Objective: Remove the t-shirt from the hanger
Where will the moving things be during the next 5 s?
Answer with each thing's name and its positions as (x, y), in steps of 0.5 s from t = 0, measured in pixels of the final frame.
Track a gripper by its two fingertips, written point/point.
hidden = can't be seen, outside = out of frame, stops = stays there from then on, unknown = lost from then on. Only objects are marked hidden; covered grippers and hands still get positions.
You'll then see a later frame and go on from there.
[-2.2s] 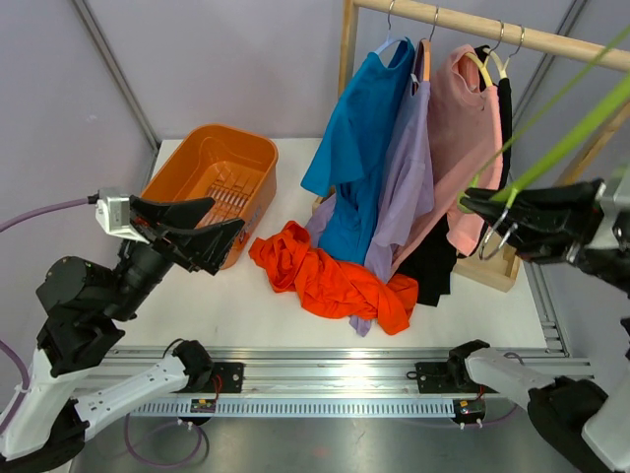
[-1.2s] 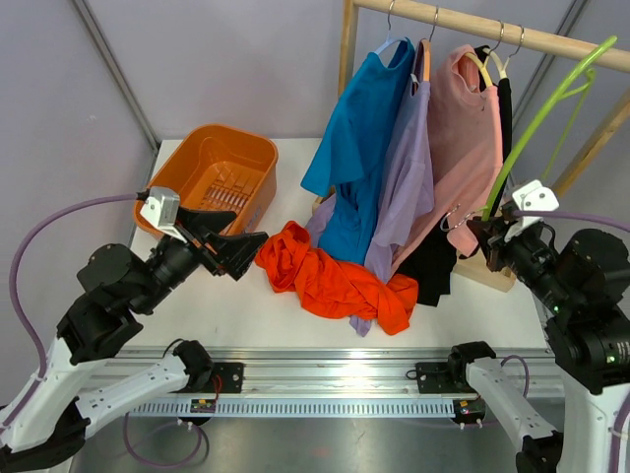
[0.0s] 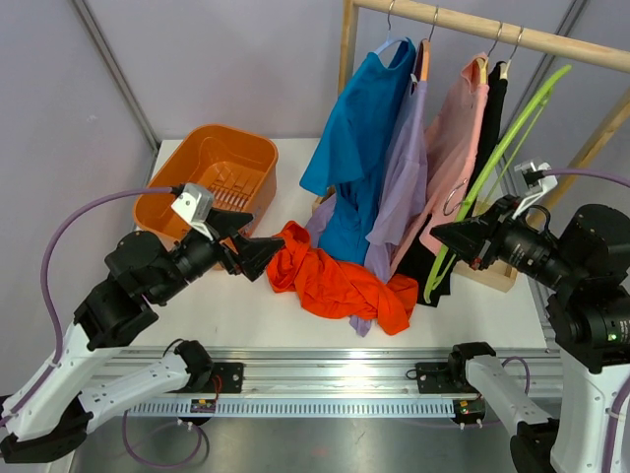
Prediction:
green hanger: (490, 182) (471, 182) (501, 165) (531, 148) (548, 141) (554, 140) (553, 141) (546, 144) (537, 146) (532, 151) (535, 157)
robot's left gripper: (255, 216)/(285, 238) (248, 218)/(278, 241) (248, 218)/(277, 241) (254, 217)/(284, 241) (255, 215)/(285, 239) (267, 210)/(296, 235) (417, 135)/(438, 160) (468, 163)/(485, 185) (487, 190)/(499, 206) (494, 199)/(497, 204) (503, 208)/(506, 213)
robot's right gripper: (435, 225)/(435, 225) (433, 198)/(433, 198) (482, 159)/(482, 159) (515, 130)/(515, 130) (541, 117)/(541, 117) (549, 113)/(549, 113) (546, 116)/(546, 116) (529, 122)/(529, 122) (519, 126)/(519, 126) (514, 130)/(514, 130) (506, 136)/(505, 140)

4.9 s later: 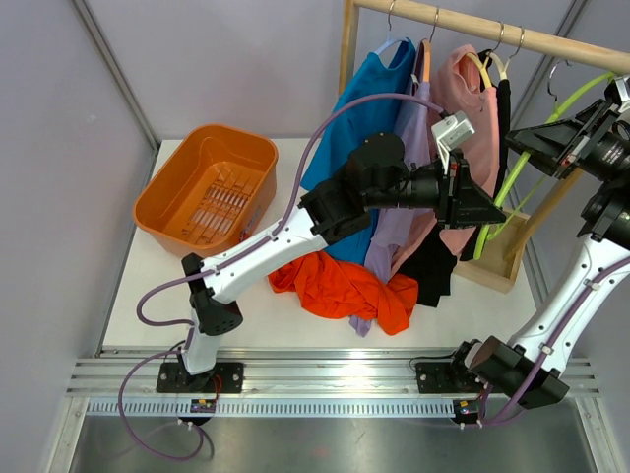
green hanger: (534, 158) (543, 151) (548, 148) (542, 154) (543, 144) (549, 130) (553, 124) (553, 134) (557, 140) (567, 144) (576, 139)
robot's left gripper: (502, 208)/(505, 213) (503, 192)/(506, 197) (502, 184)/(505, 188) (493, 193)/(496, 197) (444, 184)/(463, 214) (380, 185)/(401, 219) (361, 189)/(384, 222) (347, 195)/(371, 227) (328, 199)/(352, 232) (304, 204)/(327, 239) (290, 211)/(314, 244)
robot's right gripper: (508, 135)/(506, 138) (496, 146)/(496, 151) (488, 161)/(487, 163) (481, 171)/(481, 171) (492, 156)/(492, 156) (508, 133)/(507, 133) (516, 124)/(516, 124) (518, 130)/(518, 130) (528, 128)/(522, 144) (551, 135)/(544, 160) (603, 141)/(600, 166)

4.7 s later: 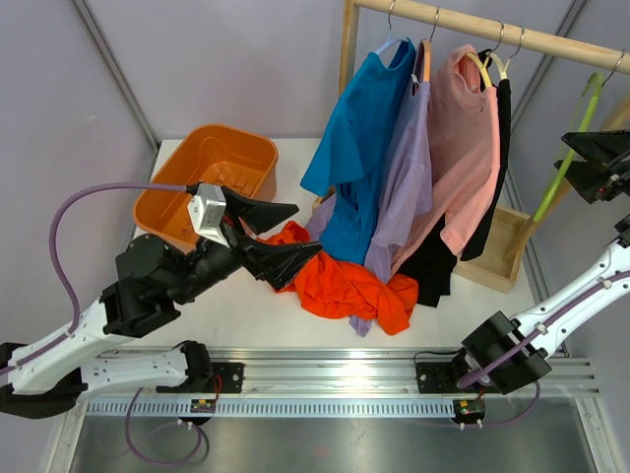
green hanger: (573, 146) (579, 137) (582, 137) (583, 136) (581, 138) (577, 140) (570, 142) (564, 141) stops
orange t-shirt: (333, 280) (333, 280) (333, 280) (333, 280) (333, 280) (297, 260) (159, 158) (178, 169) (218, 195) (223, 198) (223, 198)
robot's left gripper: (298, 208)/(321, 242) (288, 214)/(313, 244) (277, 248)/(309, 261) (275, 272)/(309, 270) (299, 278)/(302, 278) (276, 226)/(276, 226) (177, 69)/(178, 69) (209, 126)/(209, 126) (185, 192)/(214, 180) (189, 185)/(222, 179) (213, 209)/(242, 209)
robot's right gripper: (566, 136)/(558, 161) (613, 144)/(614, 168) (598, 151)/outside (410, 197)/(464, 168) (471, 193)/(528, 176) (504, 159)/(538, 145) (485, 145)/(501, 122) (468, 151)/(477, 129) (448, 112)/(475, 103) (479, 98)/(518, 97) (491, 92)/(531, 95)

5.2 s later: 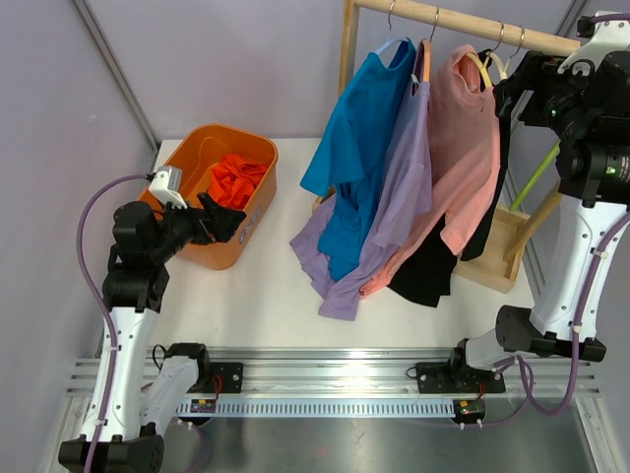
green hanger: (560, 141) (562, 141) (564, 142) (566, 142) (569, 142) (572, 142) (574, 141) (576, 140) stops
black t-shirt: (461, 195) (461, 195) (466, 195) (466, 195) (463, 192) (464, 190) (474, 192) (479, 212) (465, 267) (441, 263) (431, 258)
cream hanger: (500, 65) (500, 65) (501, 66) (498, 67) (493, 64) (494, 60) (512, 63) (510, 108) (465, 211) (424, 239) (408, 240)
pink t-shirt: (453, 163) (453, 163) (454, 164) (453, 165) (450, 164) (450, 163) (453, 164) (439, 172) (426, 173) (405, 160) (392, 154)
purple t-shirt: (380, 199) (380, 199) (380, 199) (380, 199) (380, 199) (380, 199) (380, 199) (378, 199) (373, 197) (358, 189) (350, 180)
blue t-shirt: (358, 153) (358, 153) (358, 153) (358, 153) (358, 153) (358, 153) (358, 153) (358, 153) (356, 151) (348, 141) (340, 132)
robot's left gripper: (215, 212)/(244, 212) (220, 222)/(247, 222) (225, 229)/(250, 229) (240, 235)/(264, 238) (245, 237)/(268, 240) (247, 238)/(270, 241) (248, 237)/(270, 240) (256, 239)/(278, 245) (278, 249)/(300, 260) (289, 252)/(311, 265) (296, 246)/(317, 261)
robot's right gripper: (497, 88)/(538, 92) (497, 97)/(527, 100) (499, 101)/(504, 102) (498, 101)/(503, 102) (483, 99)/(488, 100) (492, 90)/(497, 90) (513, 89)/(518, 89) (514, 134)/(520, 134) (472, 241)/(478, 238) (443, 264)/(446, 259) (430, 262)/(432, 257)

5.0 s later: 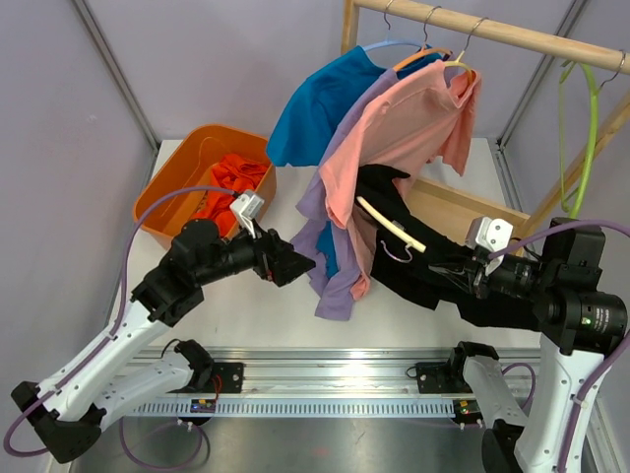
black t-shirt: (431, 258) (421, 254) (419, 257) (400, 255) (386, 256) (383, 260) (379, 264) (379, 266) (370, 266) (362, 268) (362, 268)
cream hanger: (408, 240) (402, 237) (397, 219) (363, 213) (337, 222) (329, 239) (320, 259) (319, 261) (315, 255) (313, 248) (316, 244)
pink t-shirt: (392, 155) (388, 148) (391, 148) (392, 151) (400, 156) (408, 158) (413, 158) (413, 158) (416, 158) (416, 158) (411, 155)
purple t-shirt: (350, 180) (347, 175) (346, 175) (348, 174) (354, 172) (358, 171) stops
robot's left gripper: (294, 247)/(315, 262) (312, 201)/(336, 214) (291, 190)/(318, 203) (276, 214)/(299, 234) (265, 233)/(286, 229) (259, 220)/(287, 248) (294, 245)/(302, 277) (306, 257)/(308, 267) (307, 272)/(308, 275) (317, 268)/(318, 269) (327, 262)/(328, 262)
robot's right gripper: (430, 262)/(432, 257) (424, 263)/(426, 257) (421, 259)/(422, 254) (398, 218)/(398, 215) (360, 240)/(360, 237) (355, 262)/(355, 259) (350, 267)/(350, 263) (346, 265)/(345, 262) (346, 263)/(347, 244) (360, 243)/(369, 217) (341, 229)/(356, 218)

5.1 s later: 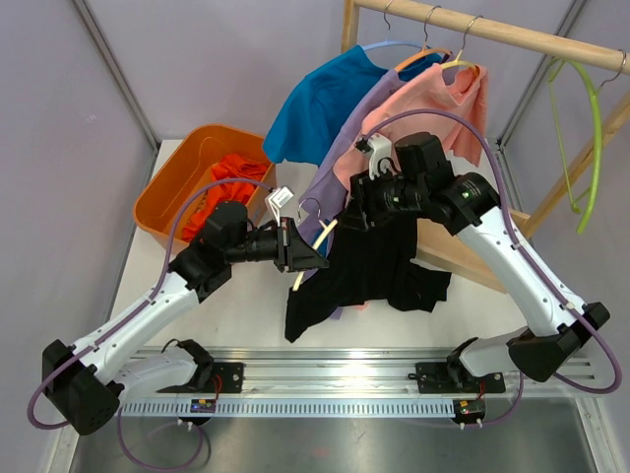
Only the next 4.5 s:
black t-shirt: (362, 268) (364, 266) (367, 264) (360, 274) (359, 276) (361, 278) (366, 279) (366, 280) (375, 278) (378, 278)
cream hanger: (317, 243) (319, 241) (321, 245) (315, 256) (313, 257) (313, 267) (315, 266) (319, 261) (338, 243) (341, 237)
pink t-shirt: (409, 154) (408, 154) (408, 155) (415, 160) (418, 163) (418, 163) (418, 163) (418, 163) (423, 163) (425, 163)
robot's left gripper: (327, 262)/(328, 262) (330, 258)/(331, 258) (337, 257)/(338, 258) (324, 272)/(325, 274) (318, 272)/(319, 275) (317, 284)/(317, 286) (320, 281)/(320, 284) (317, 265)/(319, 277) (259, 232)/(286, 241) (276, 261)/(298, 250)
robot's right gripper: (341, 222)/(352, 215) (345, 215)/(345, 215) (340, 232)/(340, 232) (372, 266)/(372, 240) (374, 275)/(368, 241) (371, 274)/(364, 241) (355, 276)/(351, 263) (353, 267)/(353, 263) (370, 258)/(371, 254) (368, 253)/(370, 249)

